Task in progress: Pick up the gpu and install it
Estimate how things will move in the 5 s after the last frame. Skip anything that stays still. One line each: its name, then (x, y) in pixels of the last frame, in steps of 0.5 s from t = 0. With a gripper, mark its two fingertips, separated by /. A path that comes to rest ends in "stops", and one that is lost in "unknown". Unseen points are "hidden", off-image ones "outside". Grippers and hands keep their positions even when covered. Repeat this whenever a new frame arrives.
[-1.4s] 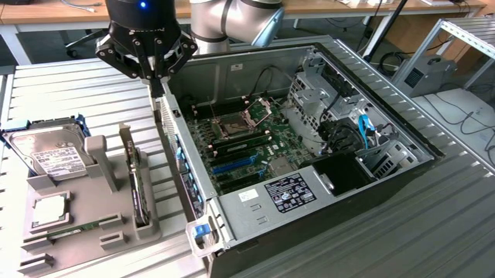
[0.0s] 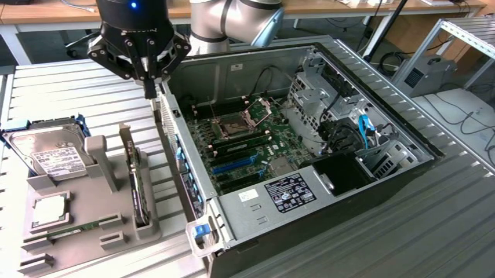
gripper: (152, 95)/(152, 95) (149, 95)/(148, 95) (146, 96)/(146, 96) (146, 96)/(146, 96) (147, 99)/(147, 99) (148, 101)/(147, 102) (148, 103)/(148, 103) (149, 105)/(148, 105) (149, 107)/(149, 107) stops

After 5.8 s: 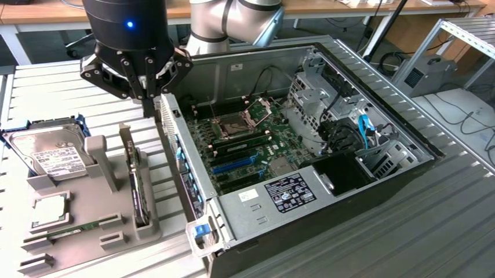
gripper: (151, 113)/(151, 113) (152, 115)/(151, 115) (152, 117)/(152, 117) (153, 118)/(152, 119) (154, 124)/(153, 124) (164, 123)/(140, 127) (163, 127)/(139, 131) stops

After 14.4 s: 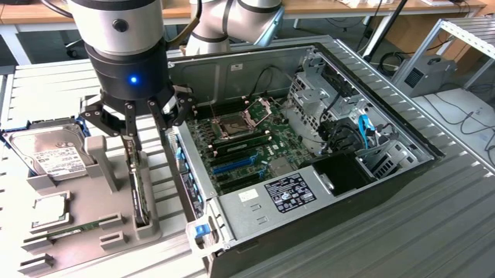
gripper: (164, 142)/(142, 146) (164, 142)/(142, 146) (163, 143)/(140, 148) (160, 144)/(138, 149) (158, 146)/(136, 150) (155, 147)/(133, 152) stops

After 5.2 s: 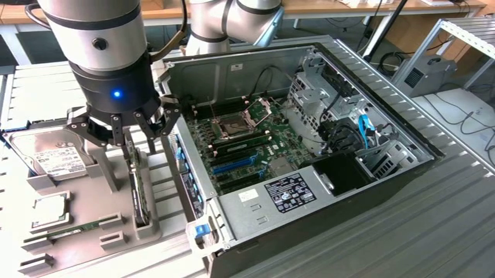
gripper: (153, 150)/(131, 155) (152, 151)/(130, 155) (152, 151)/(130, 156) (152, 152)/(130, 156) (151, 152)/(129, 157) (151, 153)/(129, 157) (150, 154)/(127, 159) (149, 155)/(127, 160) (149, 156)/(127, 161) (150, 159)/(128, 163) (150, 160)/(128, 165)

